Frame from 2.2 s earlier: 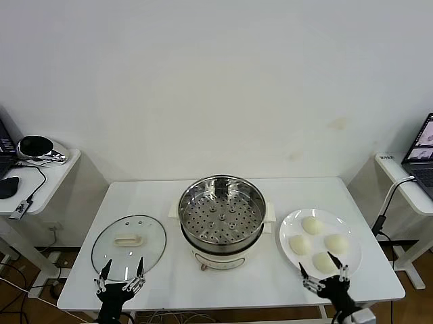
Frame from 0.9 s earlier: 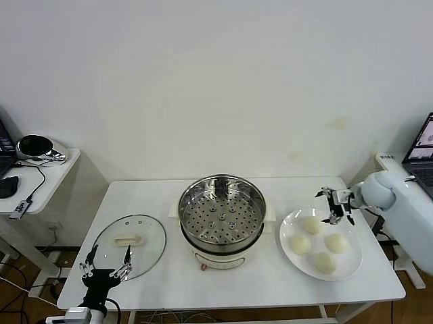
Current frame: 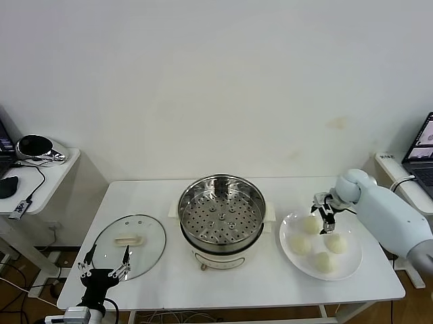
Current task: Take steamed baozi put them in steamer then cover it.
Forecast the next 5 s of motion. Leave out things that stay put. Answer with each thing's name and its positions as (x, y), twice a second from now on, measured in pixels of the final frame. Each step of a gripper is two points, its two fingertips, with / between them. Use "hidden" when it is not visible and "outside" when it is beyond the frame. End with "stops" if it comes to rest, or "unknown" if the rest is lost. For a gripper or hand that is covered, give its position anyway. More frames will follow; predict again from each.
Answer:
white steamed baozi: (312, 225) (312, 225) (309, 214) (290, 179) (242, 166) (214, 183) (217, 193) (219, 196) stops
robot's left gripper: (96, 246)/(128, 246) (96, 246)/(128, 247) (96, 243)/(128, 245) (100, 241)/(132, 243) (94, 238)/(126, 239) (87, 238)/(120, 239) (87, 238)/(121, 238) (89, 239)/(122, 239) (92, 235)/(125, 236) stops
robot's right gripper: (315, 214)/(322, 235) (314, 219)/(319, 235) (314, 214)/(319, 227) (297, 170)/(302, 183) (239, 159)/(249, 172) (211, 178)/(225, 186) (212, 191)/(227, 196) (214, 192)/(234, 198) (228, 174)/(248, 190) (292, 186)/(304, 211) (312, 214)/(321, 239)

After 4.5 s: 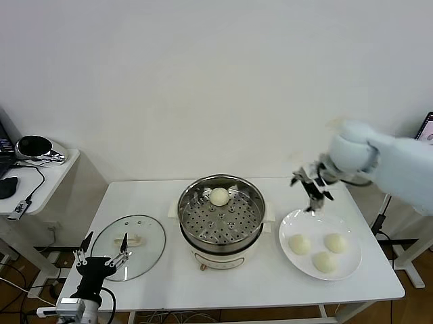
white steamed baozi: (300, 244) (300, 244) (300, 244) (299, 244) (291, 226) (276, 194) (241, 188) (204, 202) (195, 212) stops
robot's right gripper: (292, 186)/(304, 211) (312, 214)/(321, 239) (306, 228)/(313, 252) (300, 235)/(306, 256) (301, 232)/(306, 249) (294, 188)/(298, 207) (239, 175)/(242, 194) (205, 195)/(207, 213) (197, 204)/(198, 223) (199, 200)/(200, 223) (234, 186)/(238, 211)

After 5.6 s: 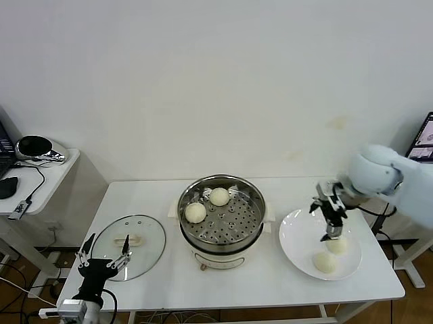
white steamed baozi: (325, 262) (325, 262) (325, 262) (325, 262) (324, 245) (295, 235) (259, 227) (223, 220) (217, 224) (219, 231) (219, 231)
robot's left gripper: (95, 234)/(128, 236) (91, 239)/(124, 240) (91, 240)/(124, 242) (91, 241)/(124, 242) (92, 239)/(125, 240) (92, 235)/(125, 236) (86, 235)/(120, 235) (80, 235)/(115, 234) (80, 235)/(115, 234) (81, 234)/(116, 233) (88, 232)/(122, 232)
robot's right gripper: (311, 212)/(320, 239) (326, 238)/(337, 264) (327, 247)/(336, 272) (326, 254)/(332, 273) (326, 247)/(331, 262) (305, 191)/(310, 206) (240, 181)/(250, 195) (211, 210)/(227, 218) (212, 227)/(229, 232) (212, 215)/(239, 222) (262, 193)/(281, 215)

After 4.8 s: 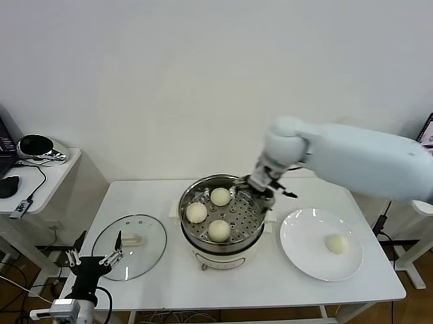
white steamed baozi: (336, 243) (336, 243) (336, 243) (336, 243) (337, 240) (326, 217) (291, 192) (247, 199) (238, 207) (238, 211) (239, 212)
robot's left gripper: (85, 232)/(119, 232) (90, 233)/(124, 234) (87, 235)/(121, 237) (86, 237)/(120, 238) (87, 237)/(121, 238) (89, 233)/(123, 235) (93, 230)/(127, 232) (90, 231)/(124, 232) stops
robot's right gripper: (233, 199)/(257, 215) (304, 199)/(317, 224) (341, 218)/(349, 242) (342, 232)/(349, 255) (338, 235)/(343, 253) (338, 218)/(342, 234) (292, 176)/(295, 195) (247, 187)/(250, 205) (239, 201)/(242, 218) (243, 202)/(246, 222) (243, 187)/(243, 211)

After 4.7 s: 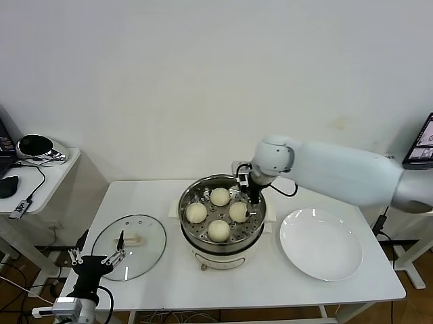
glass lid with cream handle: (129, 247) (129, 247) (129, 247) (129, 247) (129, 247) (128, 247) (127, 247) (123, 245) (115, 229) (122, 206) (170, 207)
robot's left gripper: (88, 231)/(123, 232) (88, 235)/(121, 235) (84, 241)/(118, 244) (90, 239)/(110, 254) (106, 232)/(113, 248) (118, 221)/(123, 237) (124, 219)/(127, 231) (124, 225)/(124, 228) (103, 213)/(104, 214) (111, 179)/(112, 181) (174, 177)/(174, 178)
robot's right gripper: (245, 196)/(248, 219) (241, 179)/(236, 204) (262, 157)/(241, 177) (380, 209)/(348, 211) outside/(402, 235) outside/(421, 250) outside/(416, 257) outside/(411, 259) outside/(403, 257) (429, 262)/(390, 255) (412, 261)/(375, 255)

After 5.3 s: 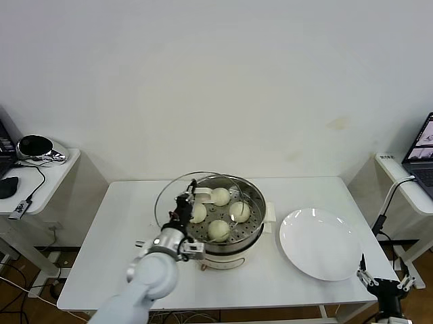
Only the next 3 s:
glass lid with cream handle: (199, 207) (220, 207) (222, 210) stops
robot's left gripper: (193, 180)/(194, 182) (213, 181)/(214, 183) (221, 183)/(221, 185) (223, 185)/(223, 187) (221, 184)/(223, 196) (165, 200)/(189, 218) (126, 252)/(157, 256)
robot's right gripper: (405, 261)/(369, 256) (401, 263)/(365, 259) (399, 264)/(363, 259) (395, 264)/(360, 260) (393, 264)/(359, 260) (381, 261)/(348, 259) (346, 263)/(316, 266)

